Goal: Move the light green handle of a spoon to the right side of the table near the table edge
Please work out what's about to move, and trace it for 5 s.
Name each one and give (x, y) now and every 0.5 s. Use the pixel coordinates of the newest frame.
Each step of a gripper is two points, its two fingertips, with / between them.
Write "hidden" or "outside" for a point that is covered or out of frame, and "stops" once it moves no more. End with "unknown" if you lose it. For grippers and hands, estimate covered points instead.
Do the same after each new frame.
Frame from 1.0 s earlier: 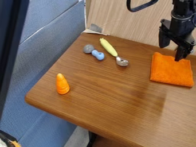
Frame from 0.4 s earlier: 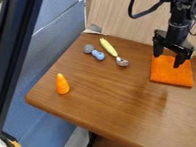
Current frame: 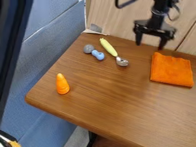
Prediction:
spoon with light green handle: (114, 52) (114, 52) (114, 52) (114, 52) (114, 53) (114, 52) (122, 50) (134, 47) (153, 64) (161, 92) (162, 106)
black robot gripper: (138, 45)/(160, 50) (113, 41)/(131, 41) (104, 46)/(120, 45) (105, 50)/(119, 49) (107, 52)/(118, 51) (108, 53)/(117, 51) (116, 50)/(125, 49) (128, 45)/(139, 45) (147, 61)/(160, 63) (158, 87)/(171, 91) (160, 102)/(172, 106)

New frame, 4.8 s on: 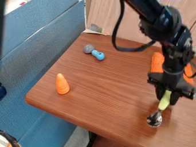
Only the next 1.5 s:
spoon with light green handle: (162, 105) (164, 107) (168, 108) (168, 108)
black robot gripper: (160, 100)/(172, 105) (160, 102)/(173, 108) (153, 98)/(175, 108) (158, 84)/(182, 94)

